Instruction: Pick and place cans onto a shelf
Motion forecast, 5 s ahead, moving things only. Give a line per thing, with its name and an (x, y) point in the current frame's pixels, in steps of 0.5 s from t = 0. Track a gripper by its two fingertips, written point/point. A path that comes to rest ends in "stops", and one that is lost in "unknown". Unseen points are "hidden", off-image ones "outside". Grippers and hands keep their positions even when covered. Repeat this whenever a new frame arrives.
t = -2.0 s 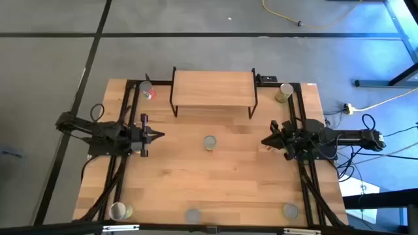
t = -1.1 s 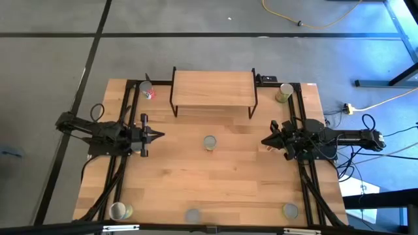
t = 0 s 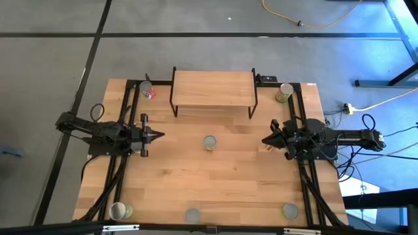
robot's left gripper: (165, 135)/(165, 135) (165, 135)/(165, 135) (165, 135)/(165, 135) (165, 134)/(165, 134) (161, 121)/(161, 121) (162, 120)/(162, 120) (163, 114)/(163, 114) stops
robot's right gripper: (262, 141)/(262, 140) (273, 110)/(273, 109) (285, 101)/(285, 101) (290, 105)/(290, 104) (286, 105)/(287, 104) (285, 107)/(286, 106) (281, 101)/(285, 100) (282, 95)/(286, 94) (280, 92)/(283, 91) stops

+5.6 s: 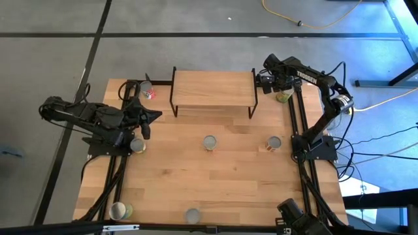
robot's right gripper: (279, 91)/(283, 90) (280, 91)/(282, 90) (280, 91)/(280, 91) (281, 89)/(281, 89) (281, 89)/(281, 89) (287, 95)/(287, 95) (275, 105)/(275, 105) (259, 118)/(259, 118) (242, 137)/(242, 137) (238, 145)/(238, 145) (238, 148)/(238, 147)

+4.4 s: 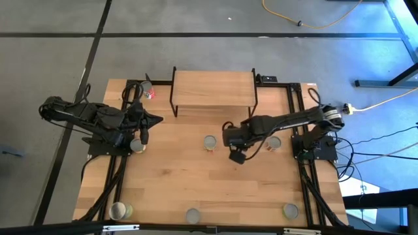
robot's left gripper: (164, 119)/(164, 119) (164, 119)/(164, 119) (164, 119)/(164, 119) (164, 119)/(164, 119) (164, 119)/(164, 119) (164, 119)/(164, 119) (170, 117)/(171, 119) (198, 124)/(198, 126) (236, 147)/(236, 149) (241, 151)/(241, 153) (238, 148)/(237, 150)
robot's right gripper: (239, 145)/(239, 145) (238, 147)/(238, 147) (238, 148)/(238, 147) (238, 148)/(238, 148) (233, 149)/(234, 146) (227, 141)/(227, 137) (234, 138)/(234, 134) (270, 146)/(268, 142) (297, 135)/(294, 131) (302, 134)/(299, 129) (302, 134)/(299, 129)

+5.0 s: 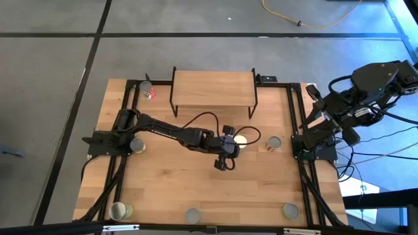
green-labelled can: (239, 144) (239, 144) (239, 144) (239, 144) (239, 143) (239, 142) (237, 140) hidden hidden (235, 129) (222, 122)
robot's left gripper: (238, 148)/(237, 150) (236, 151)/(236, 153) (236, 149)/(236, 151) (237, 147)/(236, 149) (237, 144)/(236, 146) (237, 144)/(236, 146) (237, 144)/(236, 144) (236, 142)/(236, 143) (240, 140)/(240, 140) (237, 134)/(237, 134) (227, 132)/(227, 132)
robot's right gripper: (302, 134)/(299, 129) (298, 128)/(295, 123) stops

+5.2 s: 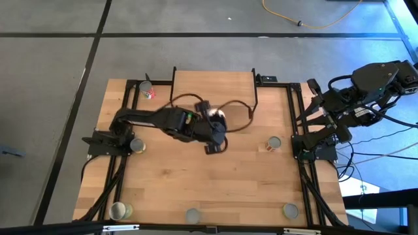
green-labelled can: (217, 119) (205, 103) (192, 87) (185, 76) stops
robot's left gripper: (219, 123)/(219, 123) (202, 96)/(202, 96) (194, 78)/(194, 78) (189, 73)/(189, 73) (190, 74)/(190, 74) (191, 74)/(192, 75) (191, 71)/(192, 72) (200, 79)/(200, 79) (198, 77)/(198, 77) (194, 74)/(194, 74) (192, 73)/(192, 73)
robot's right gripper: (297, 126)/(294, 122) (295, 127)/(292, 122) (290, 116)/(289, 112) stops

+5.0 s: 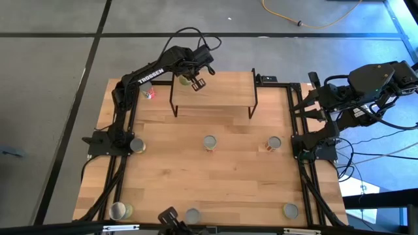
robot's left gripper: (192, 73)/(192, 73) (203, 96)/(203, 96) (192, 130)/(192, 130) (173, 160)/(173, 160) (133, 167)/(133, 167) (119, 176)/(120, 178) (119, 181)/(119, 181) (120, 183)/(120, 185) (117, 195)/(116, 197) (121, 202)/(120, 205) (122, 203)/(121, 206)
robot's right gripper: (290, 116)/(289, 112) (290, 116)/(289, 112) (284, 121)/(283, 117) stops

